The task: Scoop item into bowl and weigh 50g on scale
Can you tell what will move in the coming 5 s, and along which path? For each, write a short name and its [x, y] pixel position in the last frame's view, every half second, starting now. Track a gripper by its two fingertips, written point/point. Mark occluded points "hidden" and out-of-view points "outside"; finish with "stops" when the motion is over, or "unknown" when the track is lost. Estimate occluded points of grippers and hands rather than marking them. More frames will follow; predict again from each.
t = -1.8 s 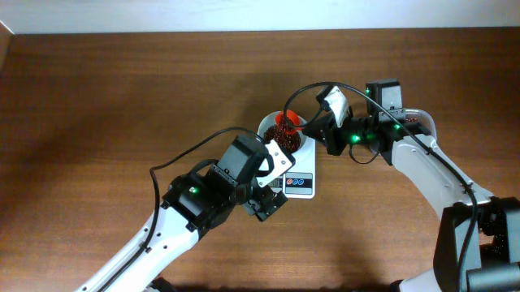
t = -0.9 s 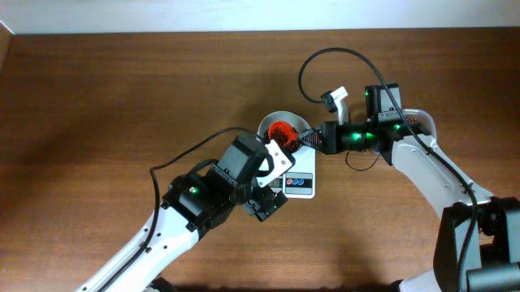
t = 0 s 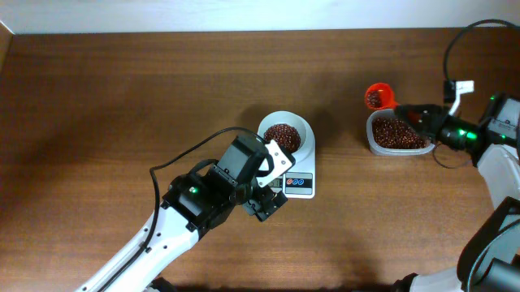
red measuring scoop: [389, 101] [405, 121] [435, 127] [425, 126] [356, 122] [310, 116] [318, 107] [326, 98] [395, 103] [447, 123] [443, 128]
robot's right gripper: [395, 110]/[395, 110] [412, 128]/[412, 128] [436, 133]/[436, 133] [420, 130]/[420, 130] [368, 108]/[368, 108] [306, 134]/[306, 134] [308, 135]/[308, 135] [305, 130]/[306, 130] [379, 108]/[379, 108] [427, 153]/[427, 153] [496, 146]/[496, 146]

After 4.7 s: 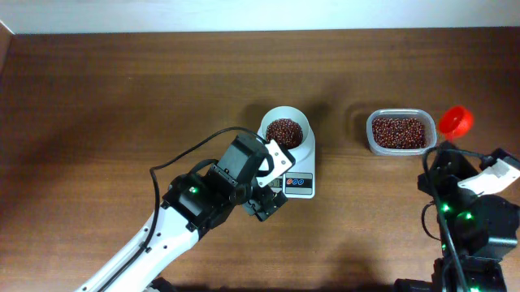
red measuring scoop: [452, 132] [437, 125] [423, 117] [407, 117] [399, 123] [392, 129] [394, 144] [397, 146] stops
robot's left gripper: [253, 161]/[281, 195] [253, 161]/[281, 195] [253, 161]/[281, 195] [253, 161]/[281, 195] [253, 161]/[281, 195] [253, 161]/[281, 195] [253, 161]/[281, 195] [253, 161]/[281, 195] [253, 161]/[281, 195] [253, 161]/[281, 195] [214, 152]/[251, 178]
robot's right gripper: [443, 144]/[443, 144] [515, 153]/[515, 153] [450, 132]/[450, 132] [396, 119]/[396, 119] [394, 130]/[399, 133] [388, 131]/[416, 143] [392, 146]/[416, 158] [396, 138]/[429, 155] [399, 145]/[438, 154] stops

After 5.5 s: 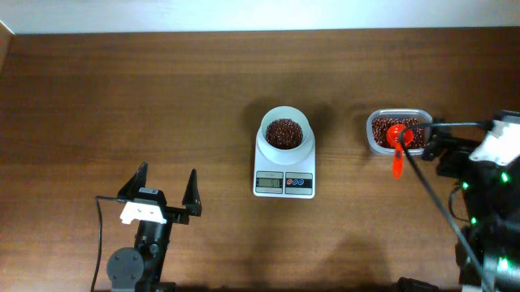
robot's left gripper: [148, 162]/[194, 169] [146, 177]/[188, 177] stops
robot's right gripper: [432, 119]/[484, 128] [472, 124]/outside [450, 169]/[509, 186] [379, 175]/[425, 176] stops

